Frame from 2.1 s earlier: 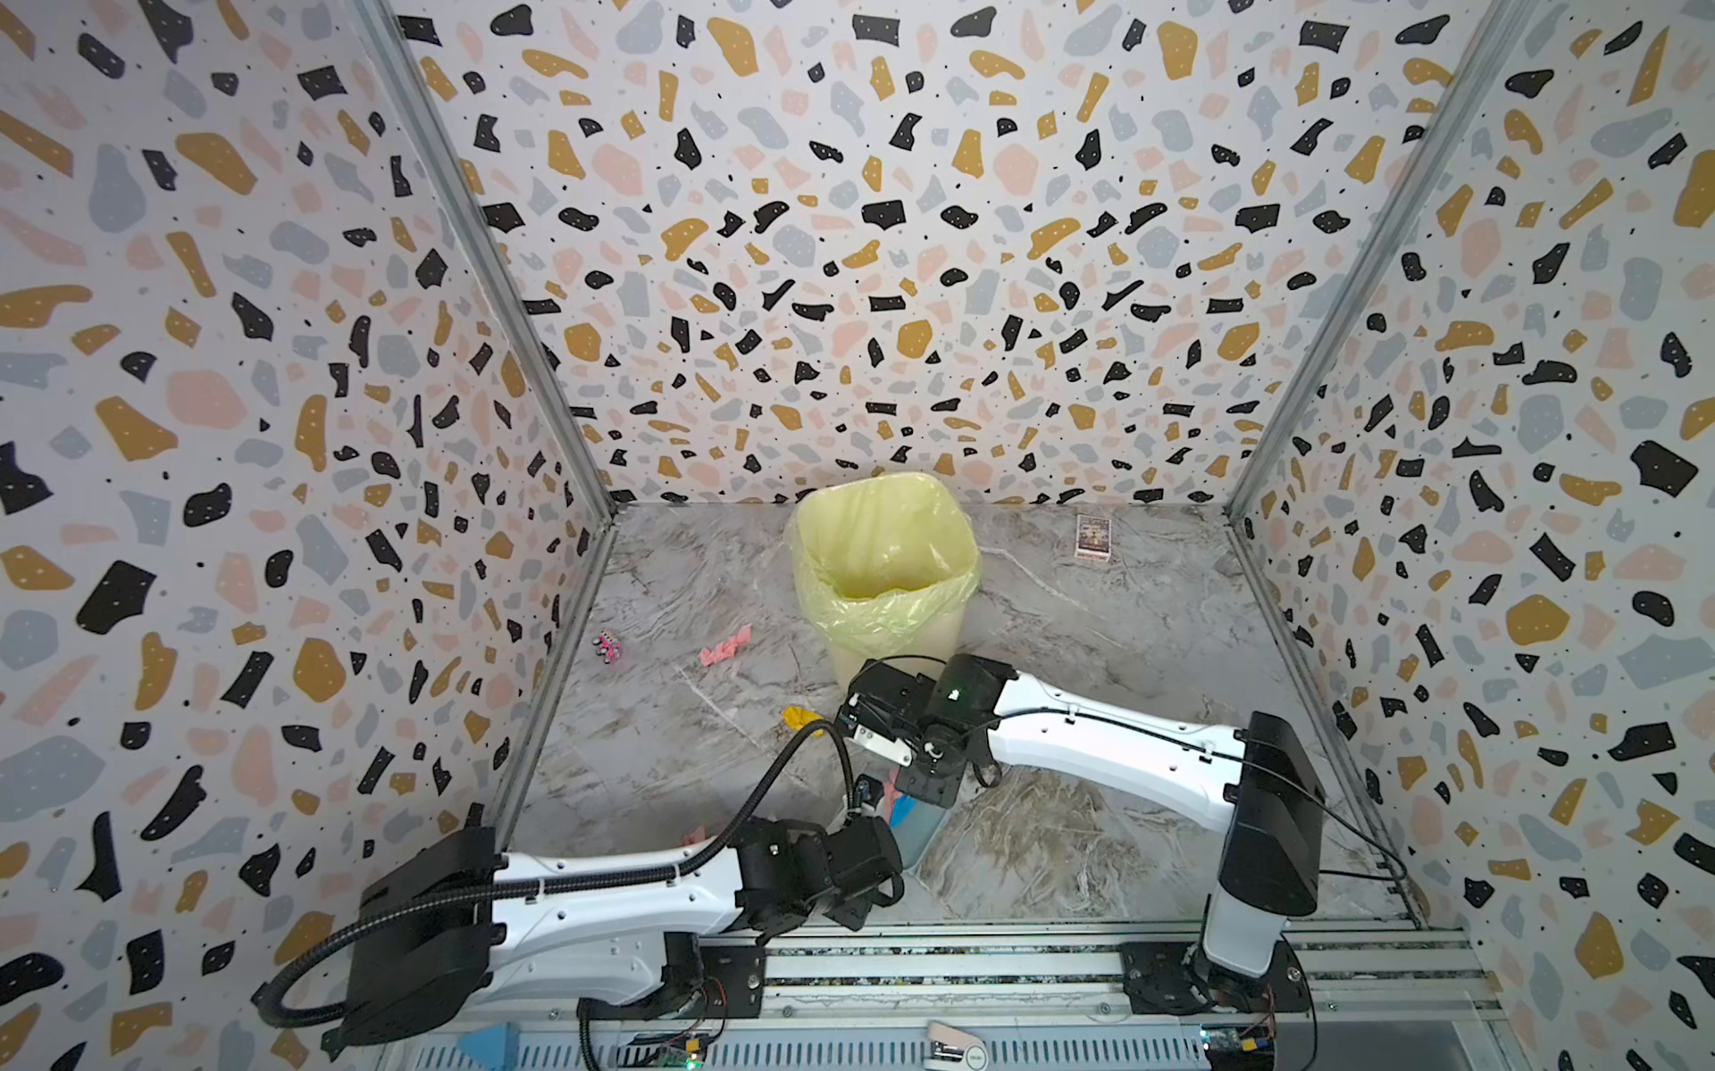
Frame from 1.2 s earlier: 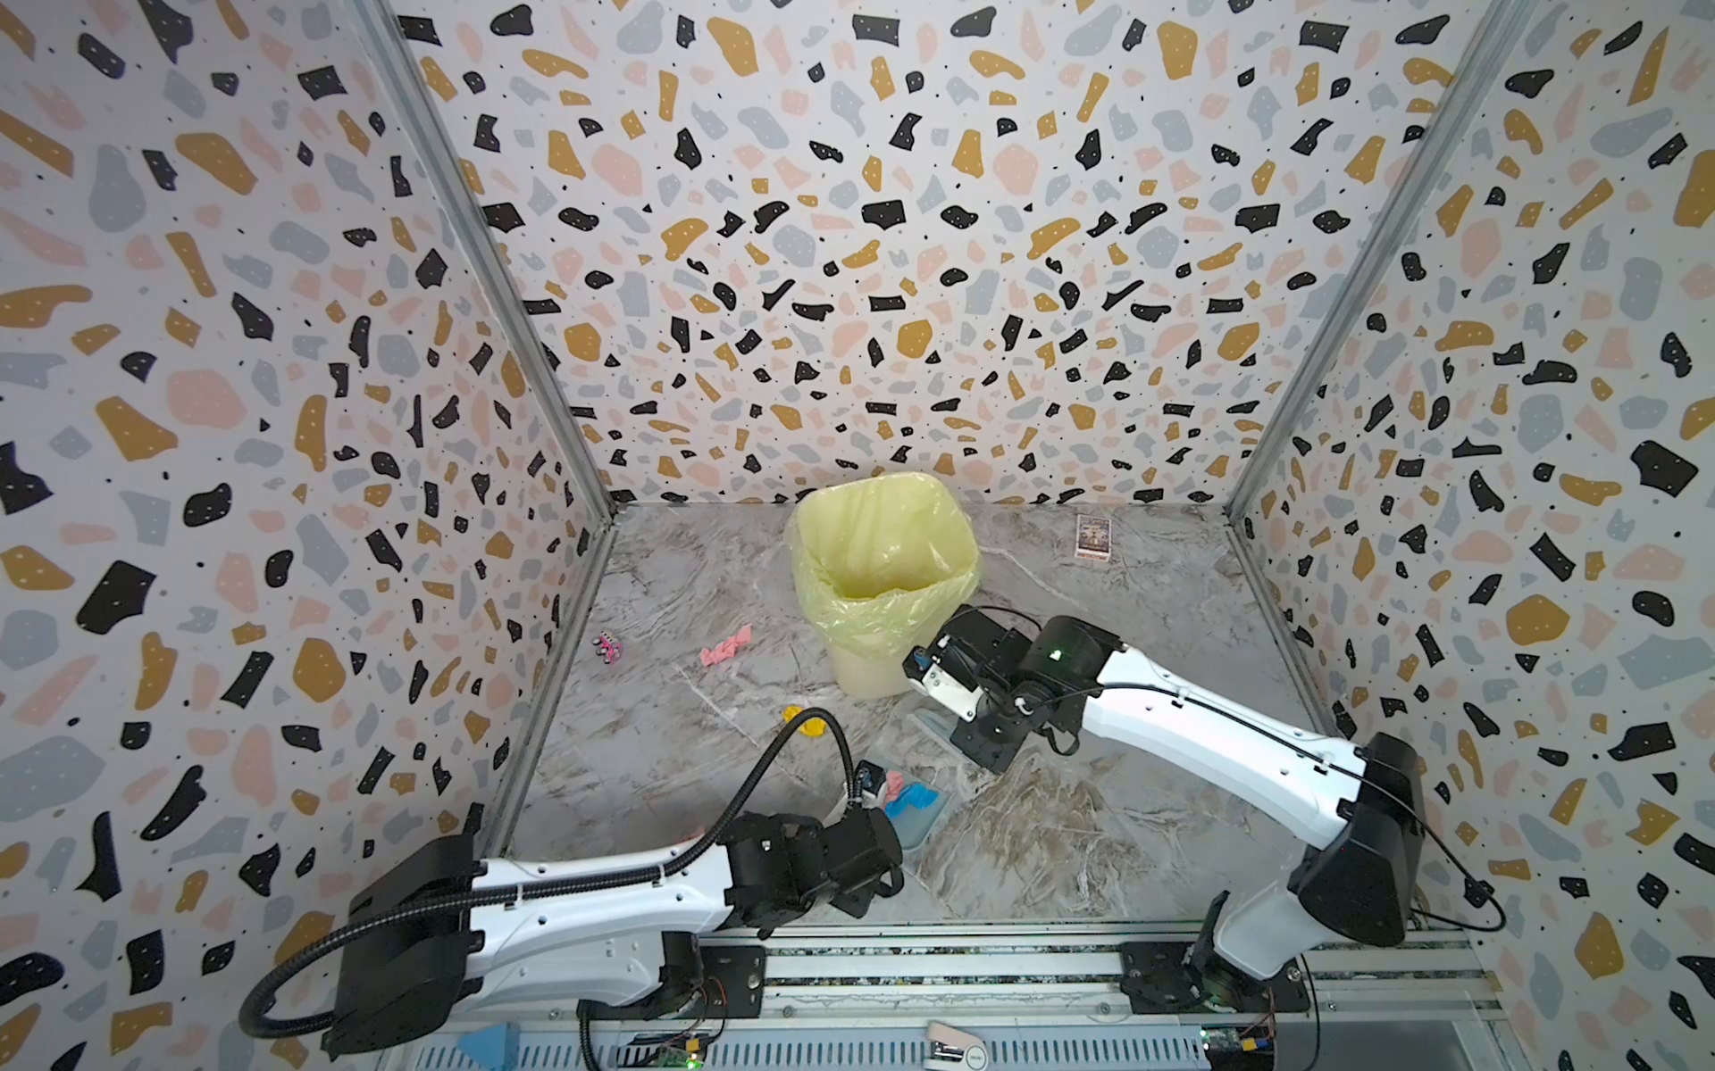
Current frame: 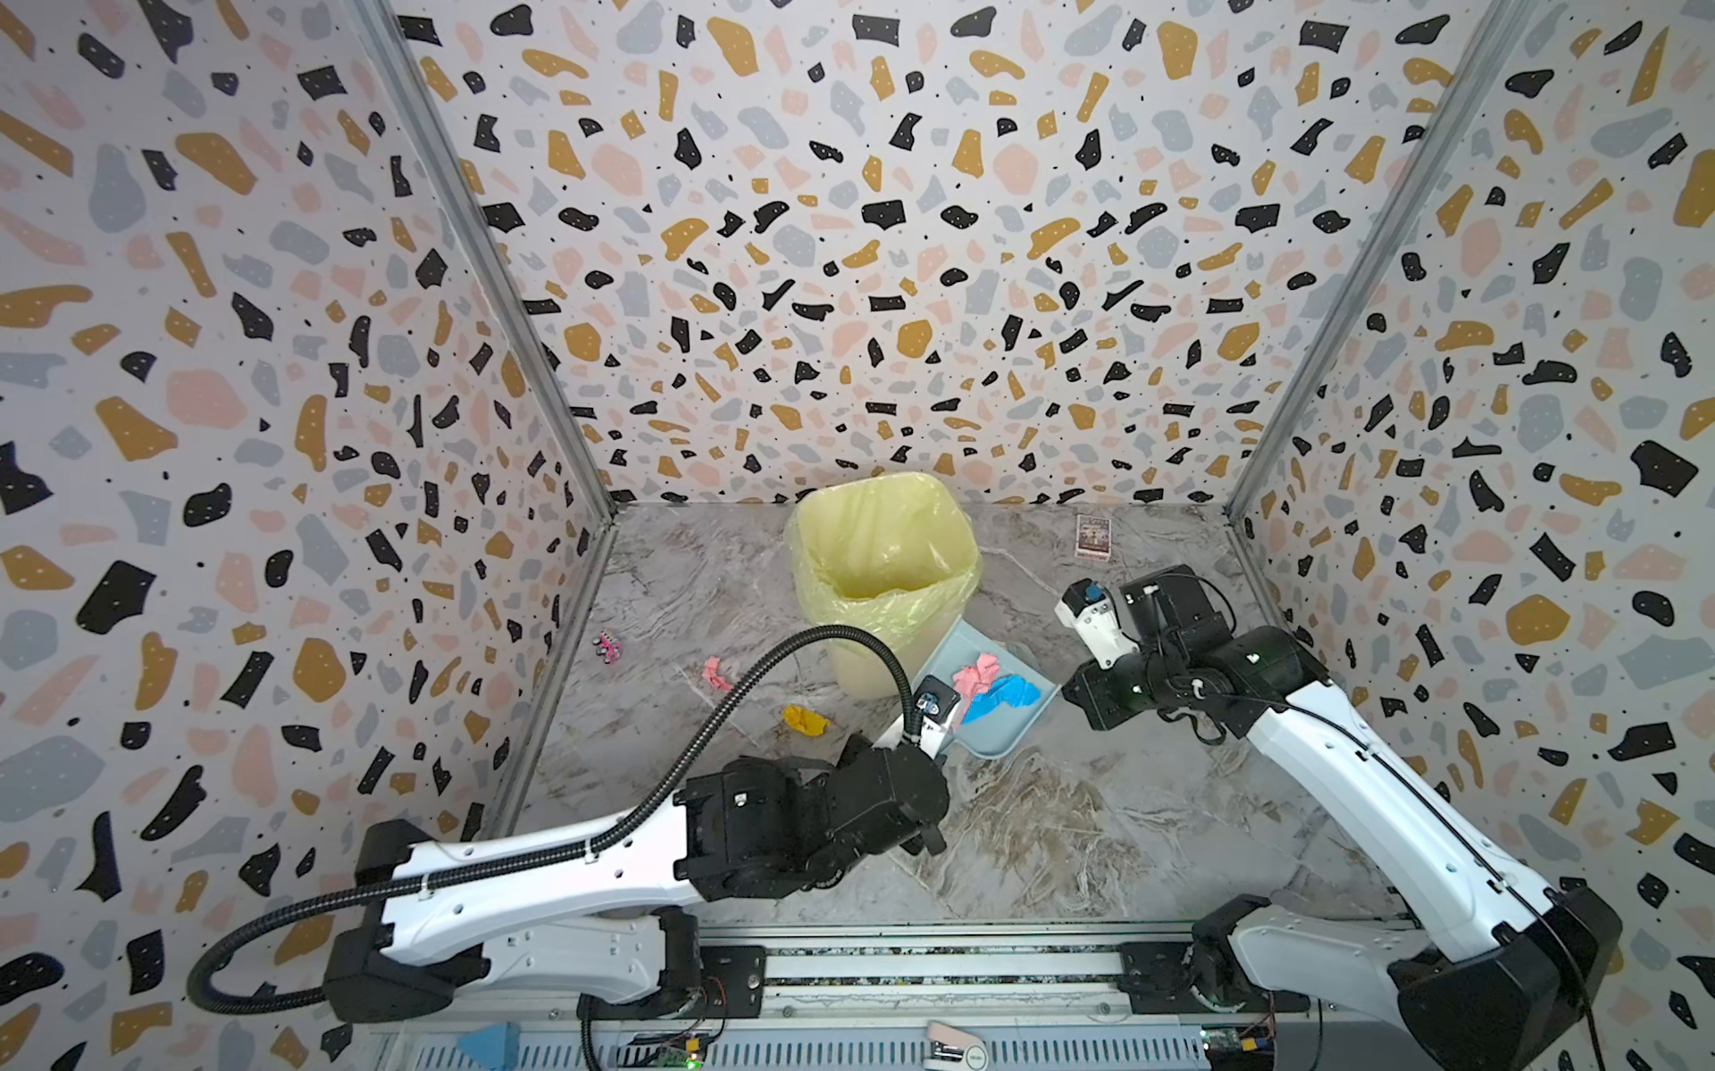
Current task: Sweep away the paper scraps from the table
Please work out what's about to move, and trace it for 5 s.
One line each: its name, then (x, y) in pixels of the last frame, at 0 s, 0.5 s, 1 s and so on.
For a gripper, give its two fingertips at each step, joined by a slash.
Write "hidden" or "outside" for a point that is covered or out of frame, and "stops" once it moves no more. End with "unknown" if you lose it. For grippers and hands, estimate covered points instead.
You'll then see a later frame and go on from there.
grey-green dustpan: (978, 693) (932, 610) (870, 554) (854, 545) (849, 534) (862, 515) (866, 505) (866, 501) (864, 507) (833, 540) (815, 565)
grey-green hand brush: (1032, 680) (1032, 680) (1035, 677) (1037, 677) (1037, 677) (1035, 677) (1034, 677) (1033, 679) (997, 712) (899, 799) (821, 855)
crumpled pink paper scrap: (975, 675) (927, 597) (874, 546) hidden hidden (884, 517) (884, 514) hidden hidden hidden hidden
blue paper scrap: (1002, 696) (955, 621) (887, 562) (871, 549) hidden hidden hidden hidden hidden hidden hidden
left gripper: (925, 739)/(938, 750) (887, 657)/(900, 665) (839, 586)/(852, 594) (831, 562)/(844, 570) (843, 548)/(854, 554) (855, 545)/(867, 547) (858, 543)/(872, 543) (857, 541)/(870, 543) (847, 554)/(860, 559) (807, 592)/(820, 598) (784, 620)/(797, 625)
right gripper: (1069, 685)/(1067, 699) (1070, 683)/(1067, 697) (1073, 685)/(1070, 698) (1075, 683)/(1072, 696) (1074, 683)/(1071, 696) (1073, 683)/(1070, 696) (1072, 683)/(1069, 696) (1070, 685)/(1067, 698) (1039, 715)/(1037, 728) (957, 795)/(957, 809) (876, 842)/(876, 856)

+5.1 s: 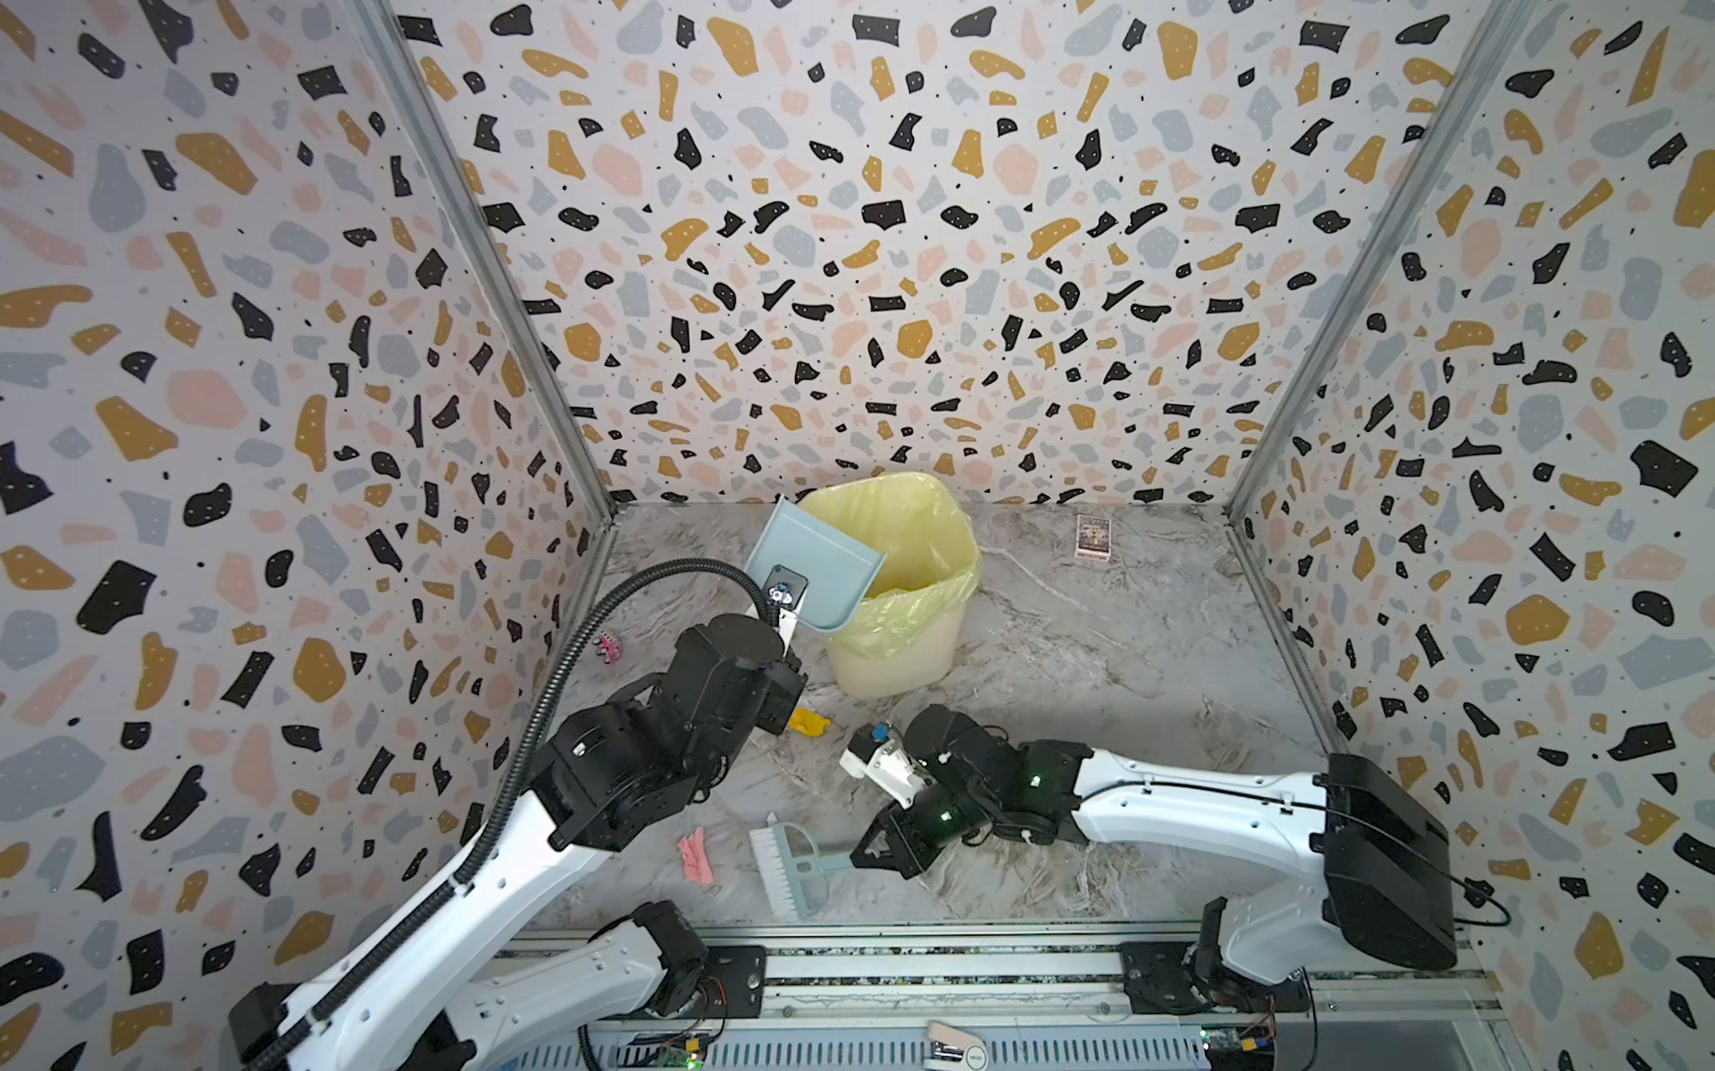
grey-green dustpan: (812, 570) (815, 598) (824, 619) (842, 644) (874, 685) (914, 747) (924, 794) (934, 819) stops
grey-green hand brush: (801, 868) (816, 848) (869, 823) (892, 809) (927, 781) (1008, 739) (1016, 724) (1013, 715) (999, 719) (991, 728) (980, 741)
white paper scrap: hidden (808, 840) (867, 825) (890, 812) (922, 795) (986, 768) (981, 767) (978, 766) stops
left gripper: (780, 627)/(793, 632) (779, 650)/(793, 655) (783, 669)/(797, 675) (793, 690)/(807, 698) (820, 725)/(833, 734) (860, 779)/(871, 790) (882, 813)/(893, 823) (898, 829)/(909, 840) stops
right gripper: (855, 851)/(855, 865) (859, 834)/(859, 848) (909, 814)/(909, 828) (934, 803)/(934, 817) (971, 776)/(971, 790) (1045, 736)/(1045, 750) (1045, 726)/(1043, 740) (1038, 721)/(1035, 735) (1023, 726)/(1021, 739) (1016, 734)/(1013, 747) (1008, 745)/(1005, 758)

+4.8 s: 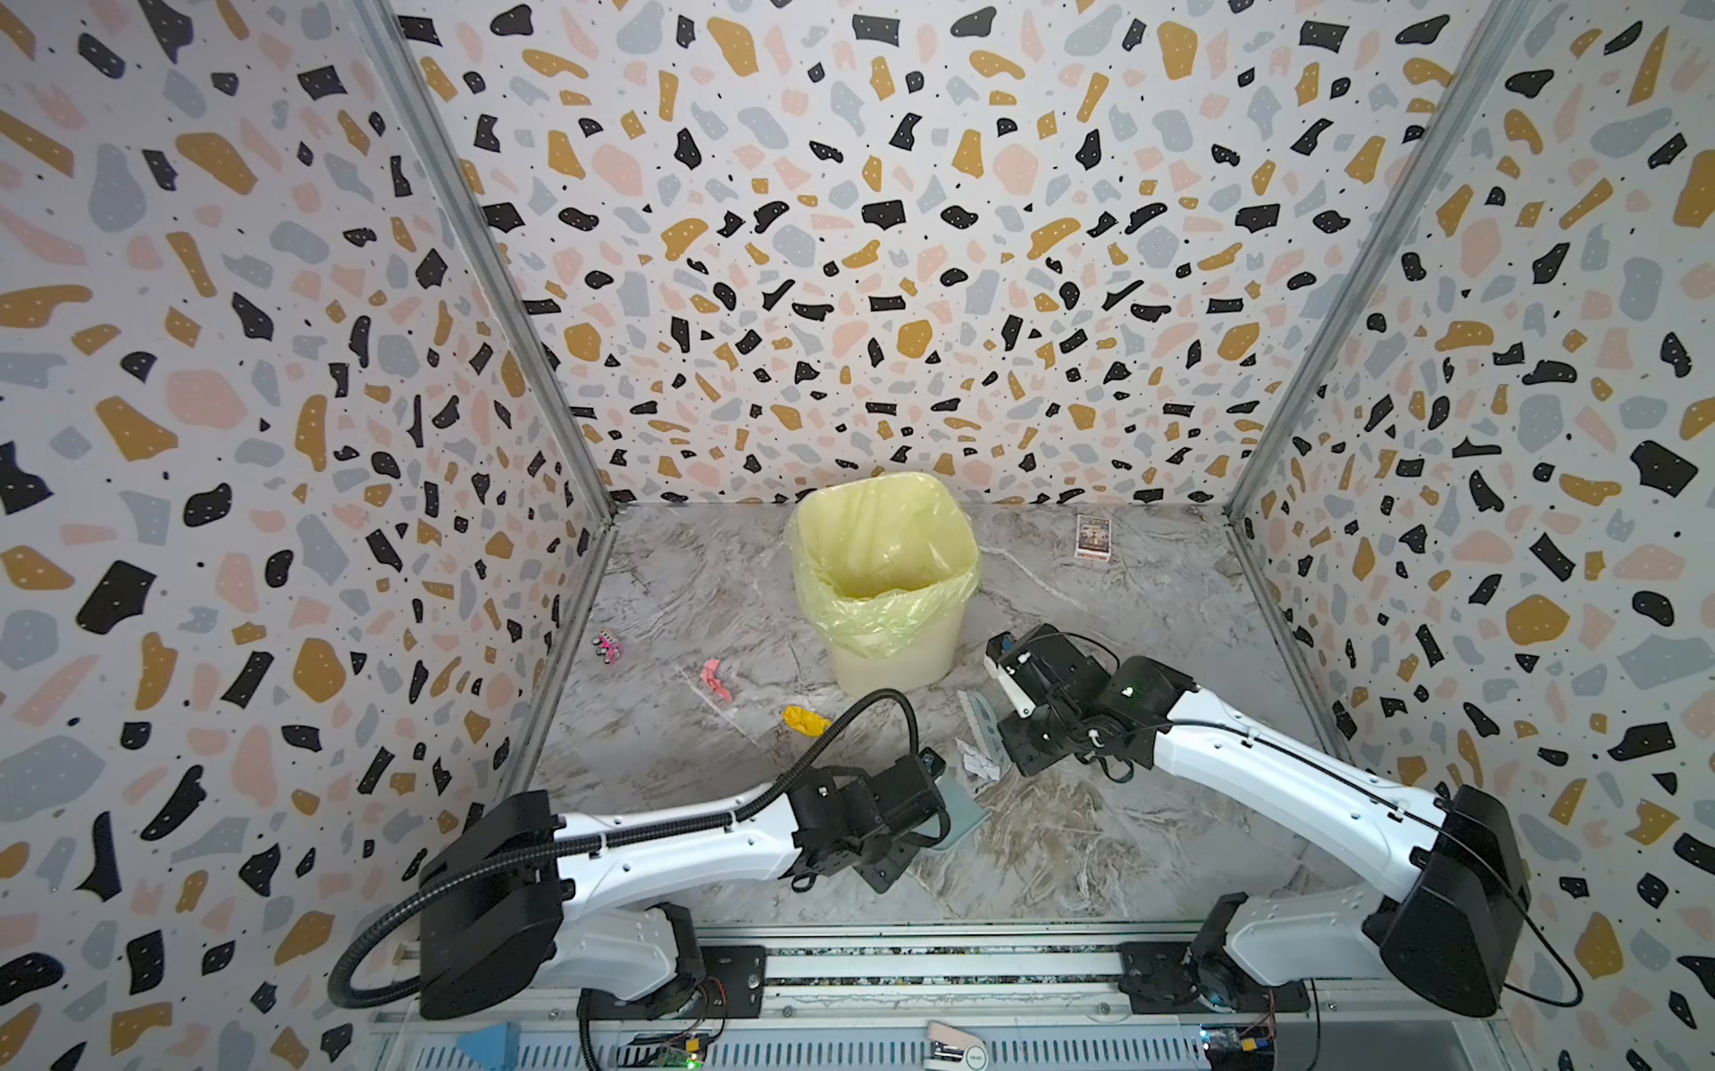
grey-green dustpan: (938, 811) (938, 811) (938, 811) (938, 811) (938, 809) (938, 798) (962, 760) (979, 696) (938, 609) (869, 554) (839, 541)
grey-green hand brush: (991, 731) (962, 755) (989, 723) (965, 743) (973, 770) (1015, 722) (1042, 707) (1056, 703) stops
white paper scrap: (978, 766) (951, 771) (951, 768) (950, 772) (943, 785) (939, 787) (958, 755) (972, 695) (933, 610) (882, 557) hidden
left gripper: (906, 822)/(916, 833) (906, 822)/(916, 833) (906, 822)/(916, 833) (905, 822)/(916, 833) (902, 821)/(913, 832) (899, 815)/(909, 826) (914, 783)/(925, 794) (924, 728)/(935, 738) (887, 647)/(898, 657) (837, 582)/(847, 590) (831, 552)/(841, 560)
right gripper: (1016, 736)/(1013, 750) (997, 758)/(994, 771) (1018, 731)/(1016, 744) (990, 754)/(985, 767) (996, 774)/(991, 787) (1045, 734)/(1042, 747) (1075, 720)/(1072, 733) (1089, 718)/(1086, 731) stops

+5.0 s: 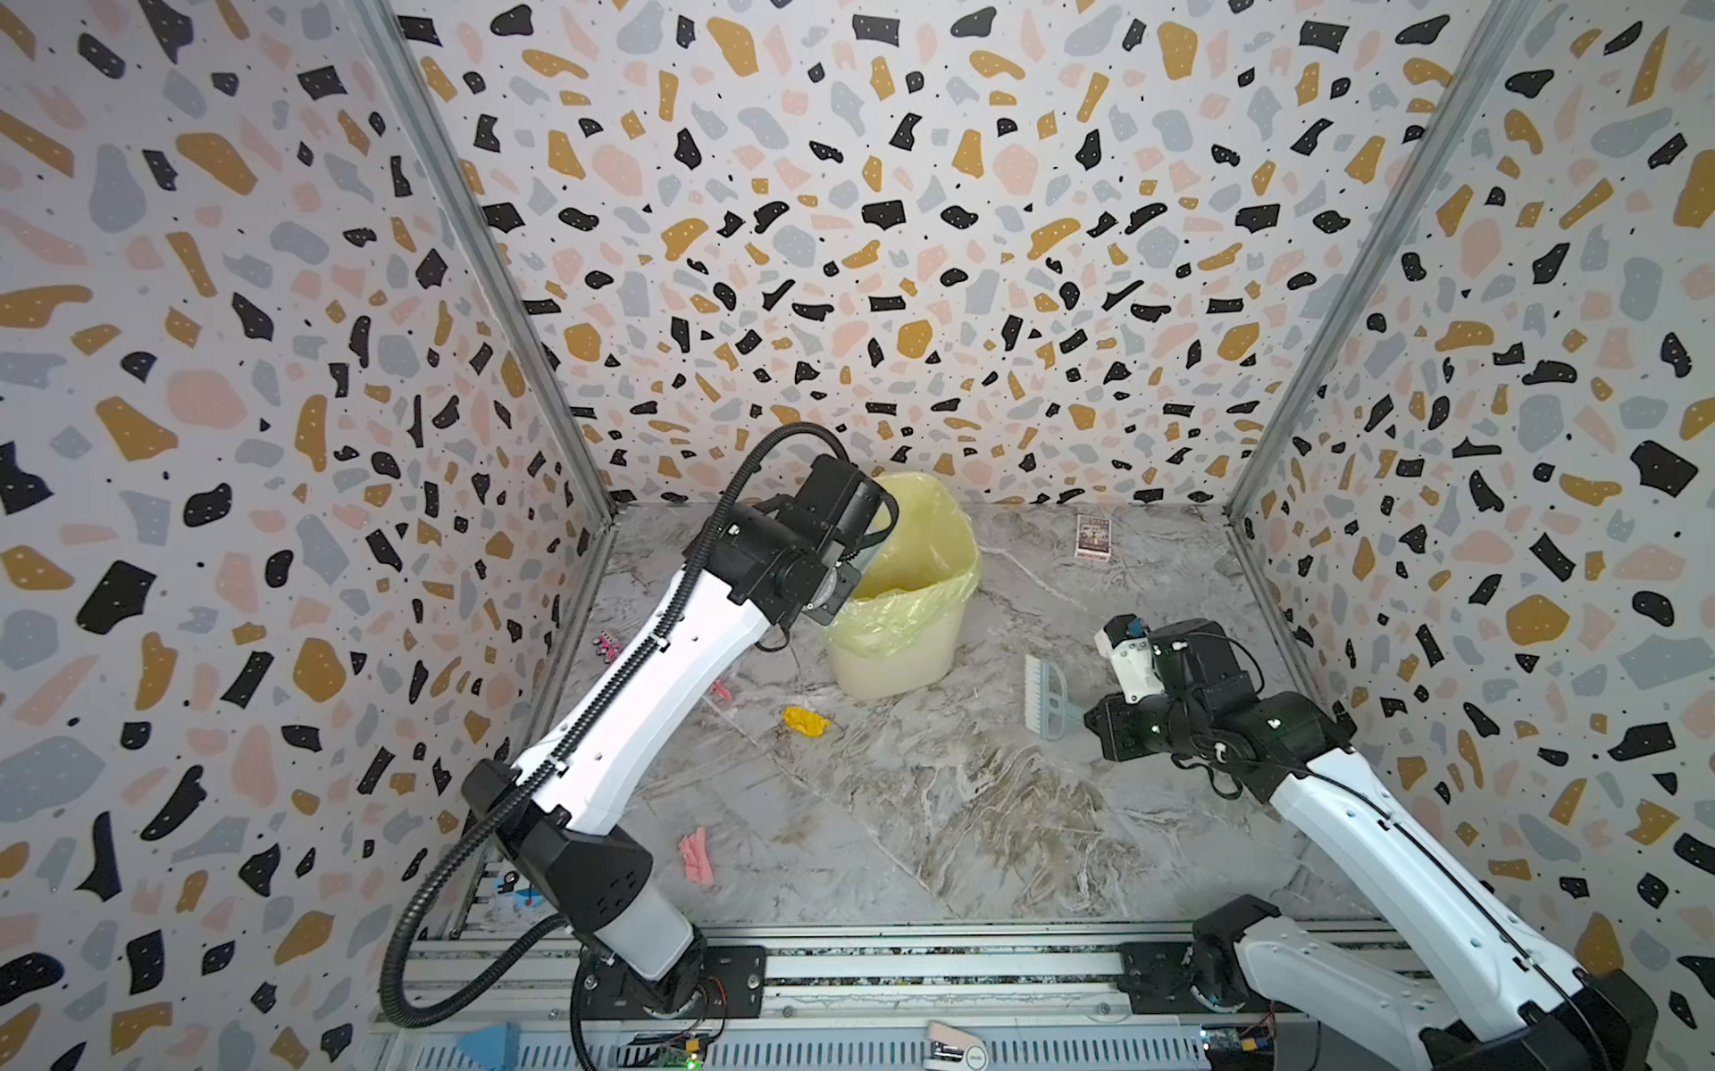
grey-green dustpan: (839, 541) (852, 524) (864, 515) (866, 516) (866, 510) (873, 512) (902, 594) (906, 703) (891, 770) (891, 792) (895, 791)
grey-green hand brush: (1056, 699) (1048, 697) (1045, 700) (1045, 699) (1045, 701) (1043, 696) (1030, 700) (1013, 711) (993, 726) (967, 737) (946, 740)
yellow paper scrap: (804, 720) (838, 720) (906, 722) (929, 721) (930, 720) (930, 720) (930, 720) (930, 720) (930, 720) (930, 720) hidden
long twisted pink paper scrap: (718, 685) hidden (734, 637) (734, 637) (734, 637) hidden (734, 637) stops
left gripper: (831, 552)/(841, 560) (850, 546)/(862, 550) (857, 548)/(871, 548) (860, 555)/(873, 555) (858, 553)/(871, 553) (859, 559)/(873, 562) (871, 638)/(885, 645) (869, 740)/(883, 748) (860, 798)/(873, 806) (861, 816)/(875, 824) (866, 817)/(879, 825)
right gripper: (1088, 710)/(1085, 723) (1084, 708)/(1081, 721) (1083, 709)/(1080, 722) (1083, 710)/(1080, 723) (1083, 710)/(1080, 723) (1083, 706)/(1080, 719) (1066, 707)/(1064, 721) (1043, 721)/(1039, 734) (1017, 740)/(1011, 753) (986, 749)/(981, 762) (968, 753)/(962, 766)

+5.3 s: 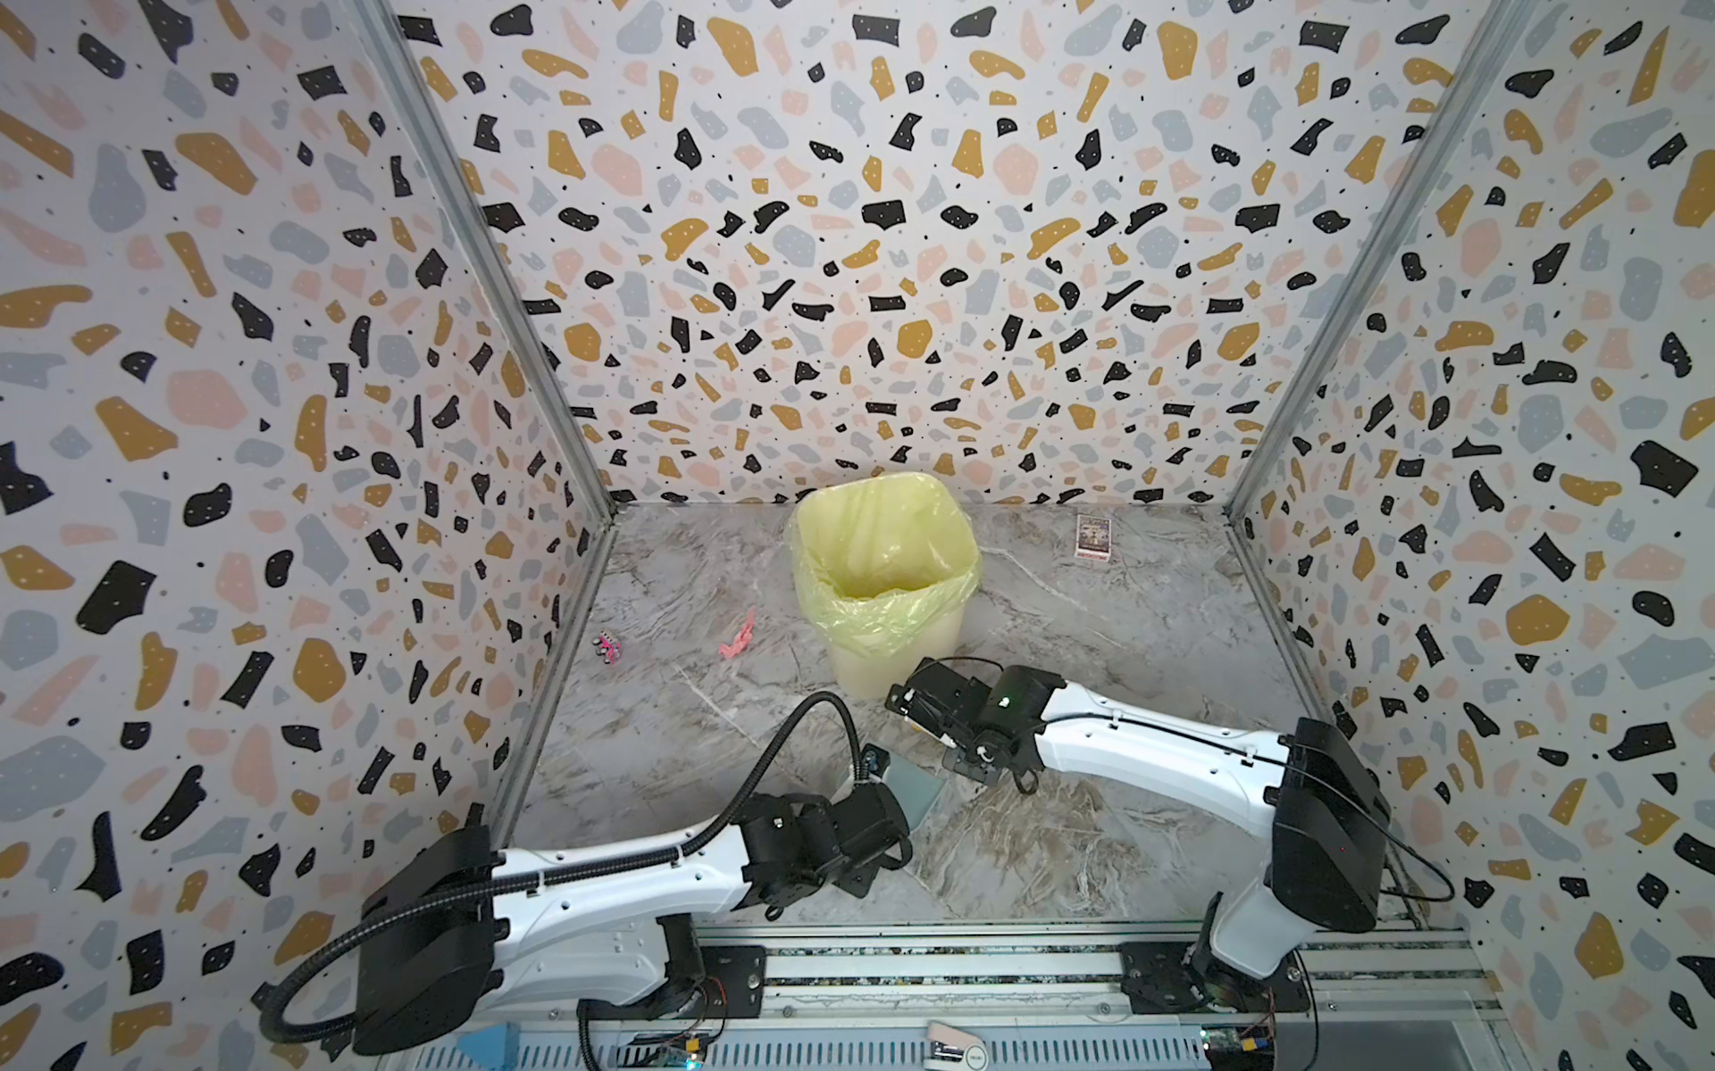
grey-green dustpan: (898, 790) (898, 791) (898, 794) (898, 795) (898, 795) (898, 782) (915, 743) (933, 695) (901, 614) (876, 580) (851, 546)
grey-green hand brush: (935, 742) (919, 751) (911, 758) (913, 782) (919, 768) (966, 750) (995, 733) (1015, 717) (1013, 706) stops
yellow paper scrap: hidden hidden (903, 747) (895, 793) (895, 793) (899, 784) (919, 746) (938, 698) (908, 629) hidden hidden
left gripper: (868, 817)/(882, 825) (868, 818)/(882, 826) (868, 820)/(882, 828) (868, 822)/(882, 830) (868, 822)/(882, 830) (864, 813)/(877, 821) (873, 780)/(886, 788) (882, 739)/(896, 747) (858, 665)/(871, 673) (848, 615)/(860, 623) (837, 566)/(849, 574)
right gripper: (959, 755)/(954, 768) (943, 764)/(938, 777) (932, 768)/(927, 781) (934, 792)/(929, 805) (944, 779)/(939, 792) (987, 759)/(981, 772) (1018, 741)/(1012, 755) (1043, 725)/(1038, 738) (1051, 714)/(1048, 728) stops

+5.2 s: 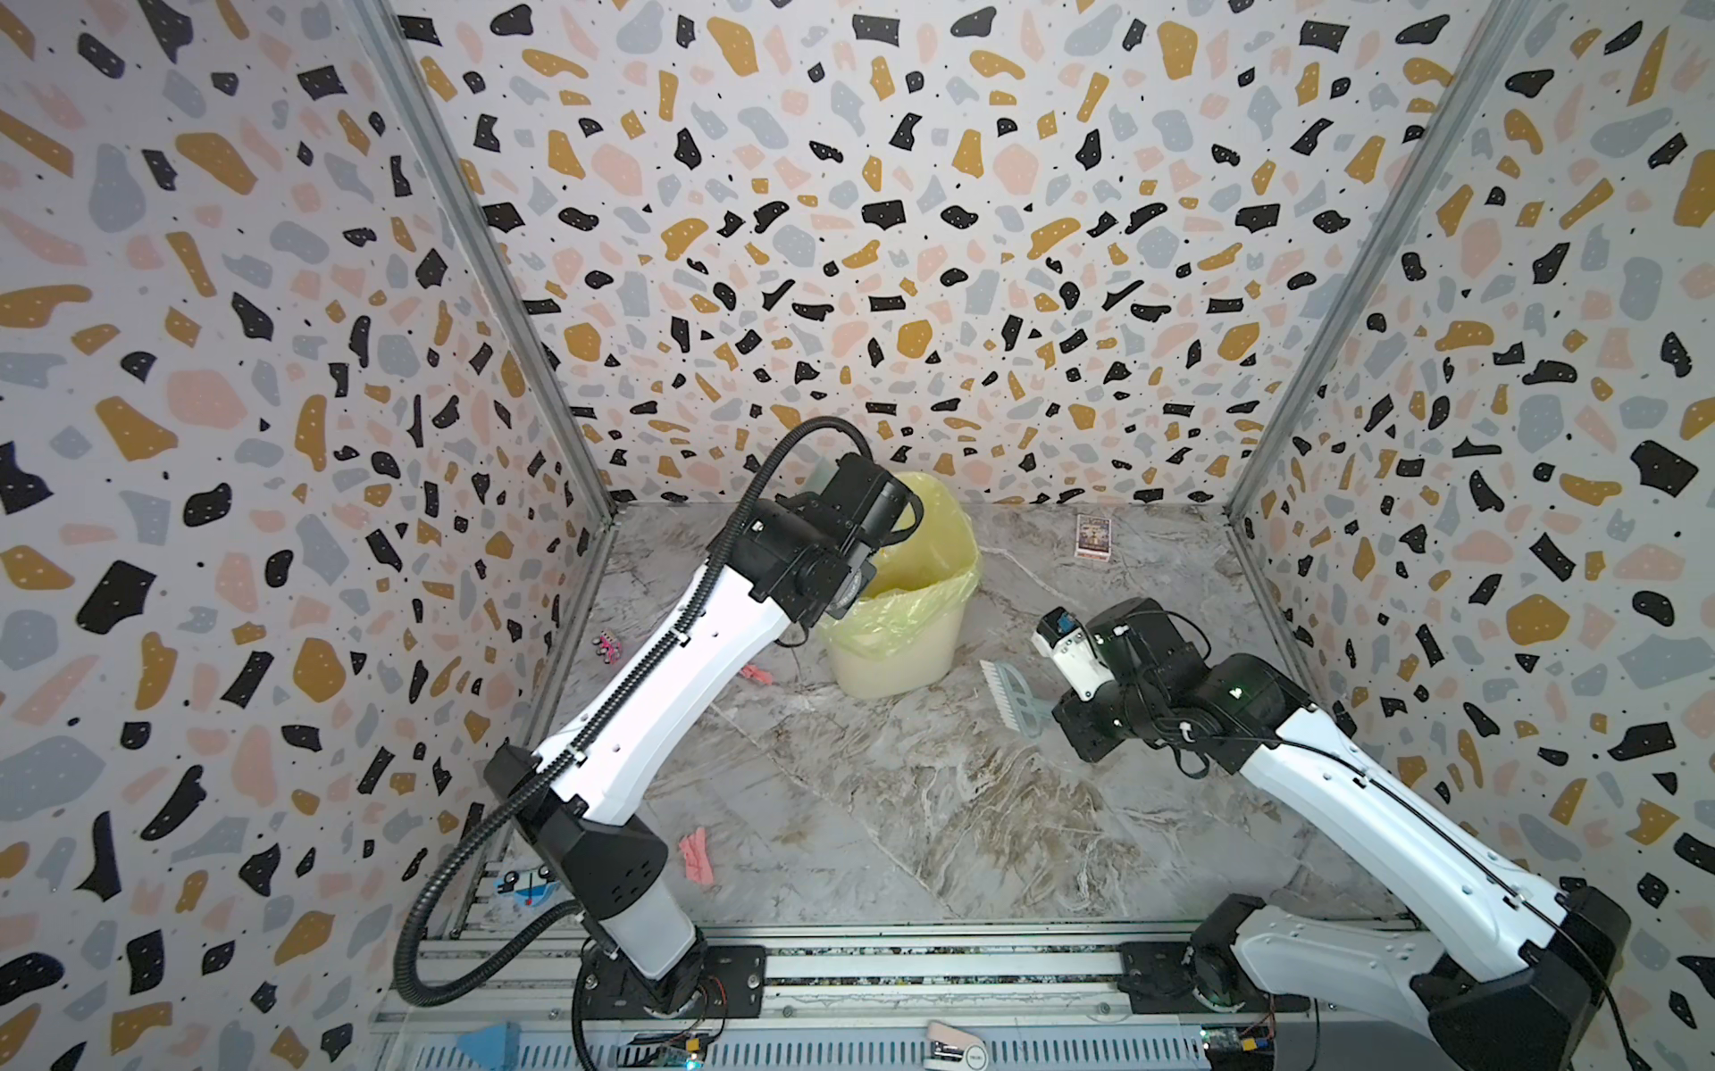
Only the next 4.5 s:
grey-green dustpan: (841, 533) (855, 509) (859, 503) (860, 503) (830, 529) (796, 560) (797, 572) (791, 581) stops
grey-green hand brush: (1021, 702) (1021, 702) (1019, 702) (1007, 712) (943, 771) (803, 835) (722, 834) (716, 842) (770, 835) (831, 815)
folded pink paper scrap: (694, 857) (694, 857) (694, 857) (694, 857) (694, 857) (694, 857) hidden hidden (775, 840) (840, 831)
left gripper: (833, 546)/(844, 554) (852, 538)/(866, 541) (854, 540)/(867, 541) (851, 544)/(864, 545) (811, 572)/(824, 578) (764, 605)/(777, 610) (762, 615)/(776, 621) (755, 626)/(768, 631) stops
right gripper: (1058, 707)/(1056, 720) (1058, 707)/(1056, 720) (1056, 707)/(1054, 720) (1049, 718)/(1046, 731) (994, 774)/(992, 787) (866, 826)/(867, 839) (780, 820)/(782, 833) (766, 823)/(769, 836) (816, 818)/(816, 831) (874, 808)/(876, 821)

